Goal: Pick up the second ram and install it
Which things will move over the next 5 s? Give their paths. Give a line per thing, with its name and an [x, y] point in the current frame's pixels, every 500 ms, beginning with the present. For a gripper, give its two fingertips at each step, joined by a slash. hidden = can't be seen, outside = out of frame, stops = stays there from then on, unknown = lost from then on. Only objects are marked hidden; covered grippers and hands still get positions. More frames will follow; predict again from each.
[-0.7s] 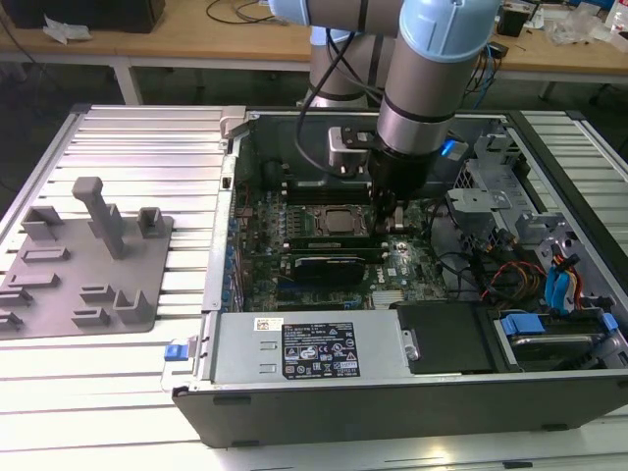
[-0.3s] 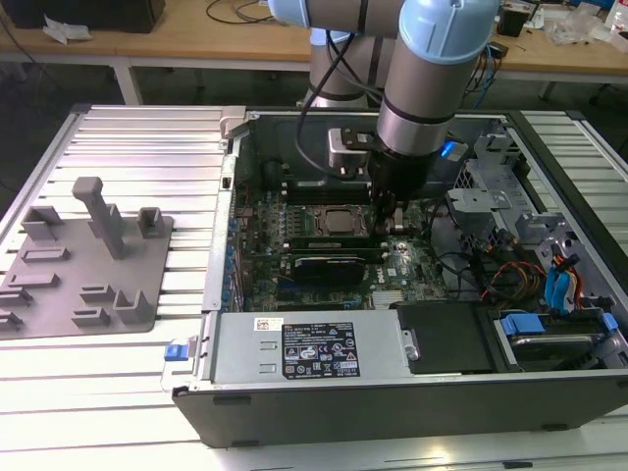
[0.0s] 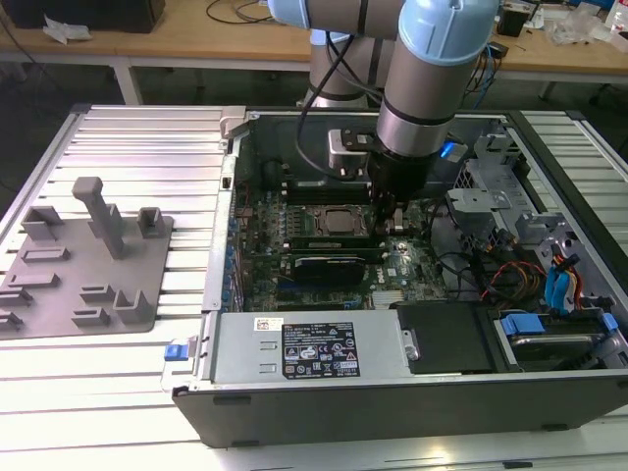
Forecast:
gripper: [368, 250]/[368, 250] [368, 248]/[368, 248] [369, 244]/[369, 244] [347, 244]/[347, 244] [322, 244]/[322, 244] [311, 245]/[311, 245] [309, 247]/[309, 247] [309, 248]/[309, 248] [309, 249]/[309, 249] [309, 250]/[309, 250] [309, 244]/[309, 244]

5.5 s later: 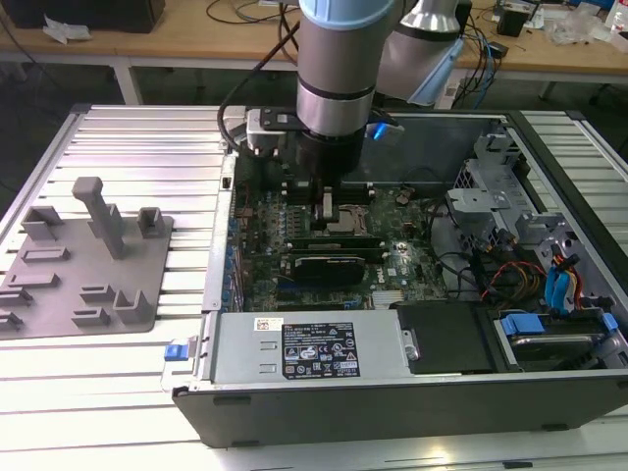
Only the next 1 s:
gripper: [310, 238]/[310, 238] [333, 238]/[333, 238] [339, 238]/[339, 238]

